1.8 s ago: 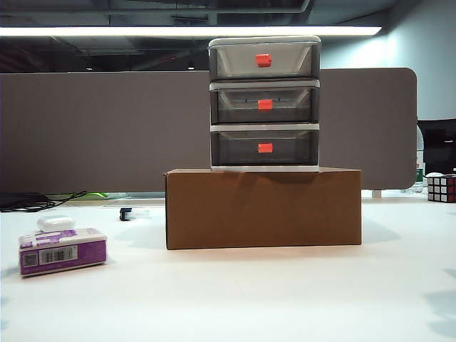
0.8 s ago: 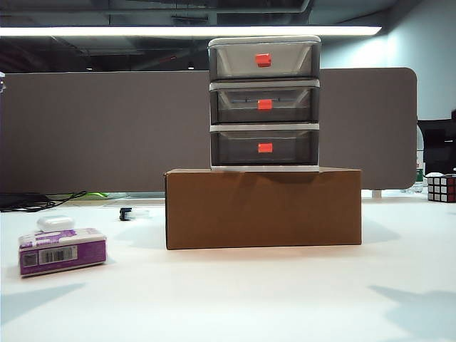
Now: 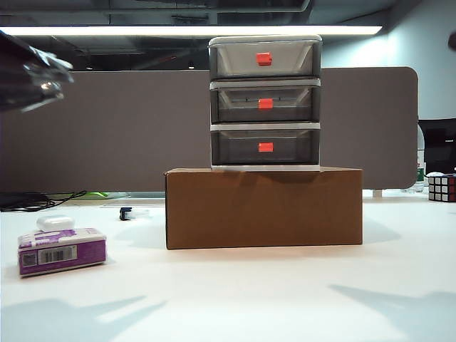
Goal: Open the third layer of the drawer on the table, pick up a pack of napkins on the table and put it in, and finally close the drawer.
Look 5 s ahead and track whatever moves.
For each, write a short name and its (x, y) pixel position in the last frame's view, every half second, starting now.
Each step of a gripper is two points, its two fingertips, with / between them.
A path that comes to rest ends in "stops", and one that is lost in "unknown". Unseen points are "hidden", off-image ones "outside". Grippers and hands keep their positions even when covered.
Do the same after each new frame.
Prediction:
robot's left gripper: (56, 89)/(65, 75) (130, 112)/(155, 99) (247, 113)/(277, 103) (241, 139)/(272, 135) (244, 154)/(274, 151) (251, 144)/(281, 139) (249, 149)/(276, 145) (251, 151)/(263, 149) (256, 150)/(258, 150) (260, 155)/(263, 155) (256, 157)/(259, 157)
robot's right gripper: (454, 44)/(454, 44) (442, 16)/(442, 16) (402, 41)/(402, 41) (371, 55)/(371, 55) (347, 78)/(347, 78) (347, 77)/(347, 77) (347, 77)/(347, 77) (347, 77)/(347, 77) (348, 77)/(348, 77) (324, 80)/(324, 80) (297, 83)/(297, 83)

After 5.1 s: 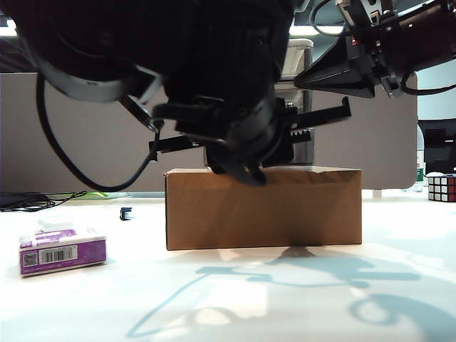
translucent third drawer with red handle: (260, 148) (273, 147) stops
robot's left gripper: (256, 157)/(258, 157) (279, 160)/(283, 160) (277, 165)/(280, 164) (275, 182)/(306, 177) (220, 74)/(264, 68) outside/(12, 43) (26, 130)/(46, 127) (60, 184)/(79, 182) (68, 230)/(83, 243) (61, 237)/(75, 257) (59, 250)/(70, 271)
robot's right gripper: (296, 84)/(296, 84) (295, 84)/(295, 84) (294, 84)/(294, 84) (294, 83)/(294, 83) (292, 82)/(292, 82) (289, 82)/(289, 82) (288, 84)/(288, 84) (288, 87)/(288, 87) (288, 91)/(288, 91) (288, 97)/(288, 97) (288, 97)/(288, 97)

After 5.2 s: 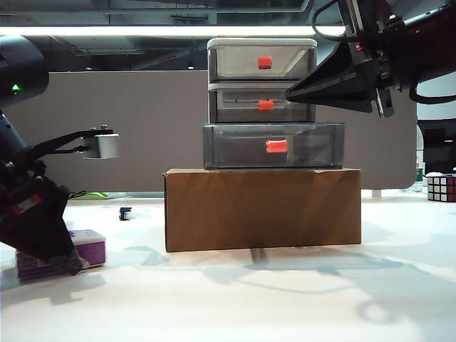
purple napkin pack: (61, 254) (64, 231) (90, 114) (204, 37) (257, 62) (277, 97) (281, 138) (285, 143) (288, 148) stops
robot's left gripper: (62, 255)/(73, 274) (61, 255)/(66, 263) (95, 107)/(100, 106) (215, 56)/(223, 52) (275, 79)/(287, 77) (270, 103)/(282, 104) (270, 103)/(289, 102) (270, 115)/(287, 111) (264, 91)/(280, 80) (252, 101)/(253, 99) (258, 158)/(259, 158)
robot's right gripper: (288, 97)/(288, 97) (288, 97)/(288, 97) (289, 85)/(289, 85) (297, 19)/(297, 19) outside outside outside outside outside outside (266, 14)/(266, 14)

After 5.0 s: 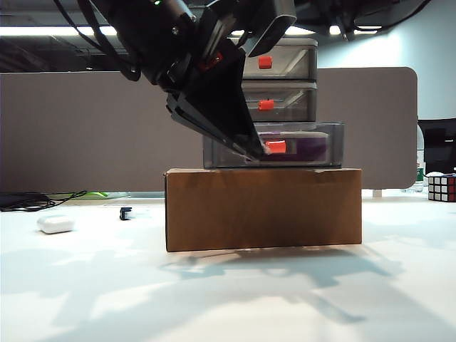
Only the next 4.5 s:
purple napkin pack: (287, 148) (280, 148) (272, 150) (262, 151) stops
translucent third drawer with red handle: (273, 146) (269, 147) (263, 148) (253, 149) stops
three-tier plastic drawer cabinet: (262, 104) (262, 104) (261, 105) (253, 106) stops
robot's left gripper: (258, 158)/(259, 158) (259, 144)/(260, 144) (253, 148)/(255, 148) (264, 99)/(265, 99) (50, 9)/(51, 8) (18, 72)/(20, 71) (8, 99)/(10, 98) outside outside outside
robot's right gripper: (267, 16)/(267, 16) (270, 41)/(270, 41) (270, 41)/(270, 41) outside outside outside outside outside outside outside

